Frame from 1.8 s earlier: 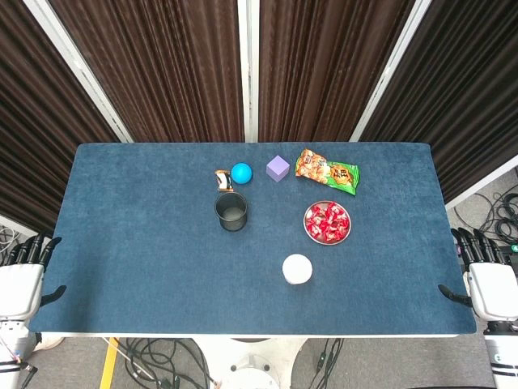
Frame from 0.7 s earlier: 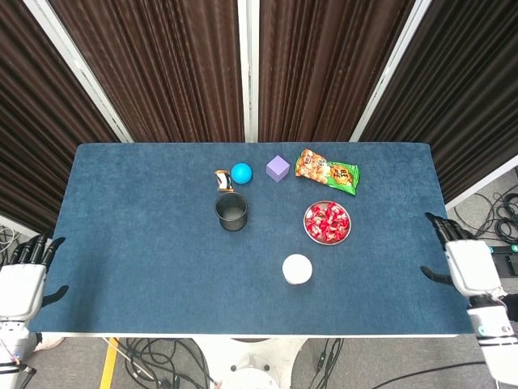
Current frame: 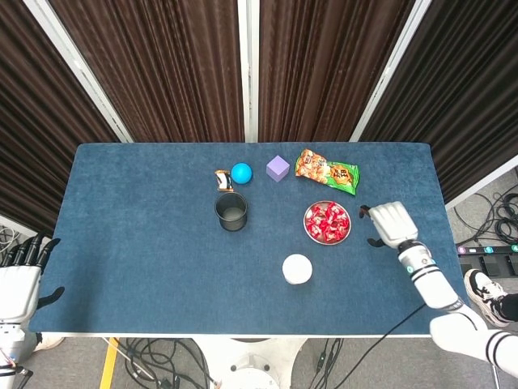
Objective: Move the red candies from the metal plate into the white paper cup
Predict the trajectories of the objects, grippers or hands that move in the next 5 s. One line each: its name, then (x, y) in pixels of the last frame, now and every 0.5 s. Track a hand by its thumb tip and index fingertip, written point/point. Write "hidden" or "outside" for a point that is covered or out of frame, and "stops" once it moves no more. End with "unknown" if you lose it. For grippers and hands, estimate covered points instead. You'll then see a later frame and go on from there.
red wrapped candy: (329, 236) (329, 236) (329, 236) (329, 235) (330, 229) (313, 250) (298, 270) (295, 274) stops
left robot hand: (63, 288)/(59, 239) (62, 291)/(57, 242) (59, 293)/(54, 245) (57, 293)/(50, 245) (57, 293)/(49, 245) (59, 292)/(53, 243) stops
right robot hand: (368, 240)/(361, 216) (345, 246)/(341, 229) (335, 243)/(329, 226) (335, 242)/(326, 224) (333, 236)/(327, 222) (316, 256)/(309, 245) (302, 272)/(291, 259) (320, 252)/(307, 230) (325, 240)/(317, 221) (319, 238)/(313, 224) (318, 237)/(313, 223)

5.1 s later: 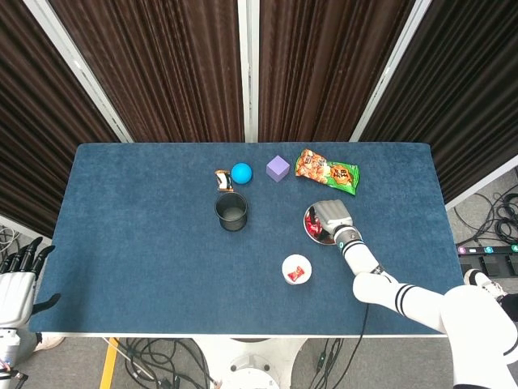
red wrapped candy: (315, 229) (316, 225) (302, 247) (299, 268) (300, 270) (295, 274) stops
red wrapped candy: hidden hidden hidden (328, 225) (328, 225) (328, 225) (328, 225) (328, 225) (328, 227) (328, 227) (313, 244)
right robot hand: (318, 237)/(313, 223) (317, 230)/(315, 222) (305, 251)/(305, 245) (302, 271)/(301, 265) (303, 273)/(302, 266) (304, 277)/(285, 252) (319, 254)/(302, 225) (338, 240)/(326, 216) (336, 236)/(330, 219) (331, 234)/(327, 222) (316, 249)/(311, 238)

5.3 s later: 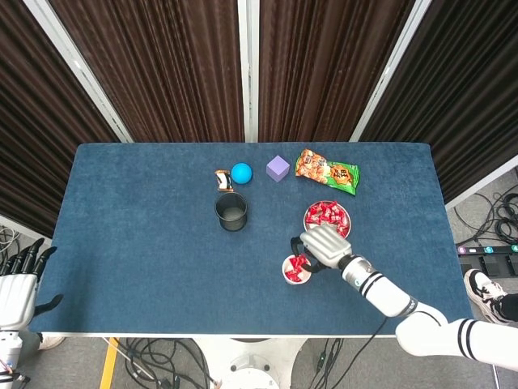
red wrapped candy: (312, 219) (312, 219) (312, 219) (312, 219) (312, 219) (310, 222) (302, 237) (298, 265) (297, 267) (299, 271) (299, 271)
right robot hand: (303, 265)/(296, 254) (302, 261)/(292, 250) (318, 238)/(309, 221) (325, 227)/(318, 209) (321, 226)/(316, 214) (316, 228)/(313, 218) (307, 240)/(303, 232) (302, 267)/(295, 260) (309, 264)/(297, 251) (333, 234)/(324, 215) (349, 236)/(343, 219)

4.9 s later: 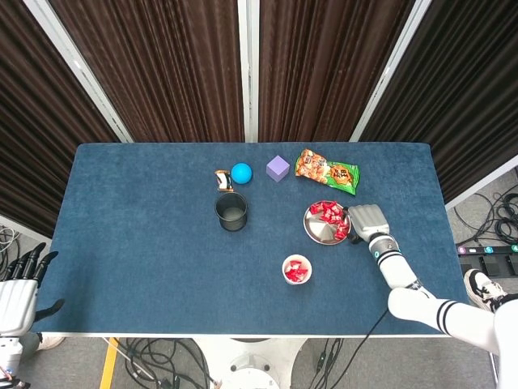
red wrapped candy: (340, 233) (340, 233) (327, 231) (327, 234) (325, 233) (325, 231) (309, 248) (298, 263) (296, 271) stops
red wrapped candy: (327, 216) (325, 216) (313, 223) stops
red wrapped candy: (336, 219) (334, 219) (321, 220) stops
right robot hand: (350, 237)/(343, 220) (347, 235)/(341, 216) (333, 235)/(327, 218) (332, 236)/(326, 223) (330, 238)/(323, 224) (328, 235)/(325, 225) (310, 252)/(305, 244) (302, 266)/(293, 257) (312, 256)/(302, 243) (322, 235)/(315, 222) (318, 237)/(311, 227)

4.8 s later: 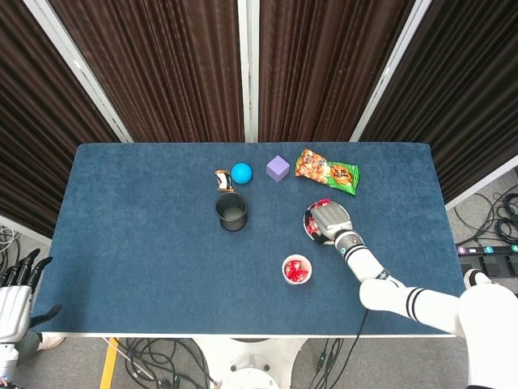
red wrapped candy: (312, 227) (313, 224) (315, 224) (316, 227) (315, 228) (301, 245) (295, 266) stops
right robot hand: (314, 235)/(307, 224) (322, 238)/(316, 228) (323, 234)/(317, 221) (320, 233)/(317, 222) (317, 233)/(314, 223) (303, 250)/(299, 241) (299, 271)/(291, 261) (308, 254)/(298, 238) (330, 221)/(323, 206) (325, 223)/(319, 209) (328, 232)/(322, 214)

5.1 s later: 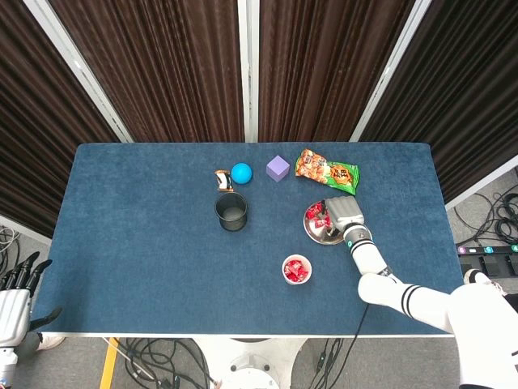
red wrapped candy: (322, 222) (321, 223) (318, 221) (305, 248) (297, 263) (297, 269) stops
right robot hand: (329, 233)/(322, 215) (324, 232)/(318, 217) (321, 226)/(316, 217) (307, 253)/(300, 244) (302, 267)/(291, 257) (308, 253)/(297, 239) (328, 220)/(321, 205) (317, 224)/(310, 208) (323, 232)/(314, 213) (325, 231)/(318, 213) (321, 226)/(316, 214)

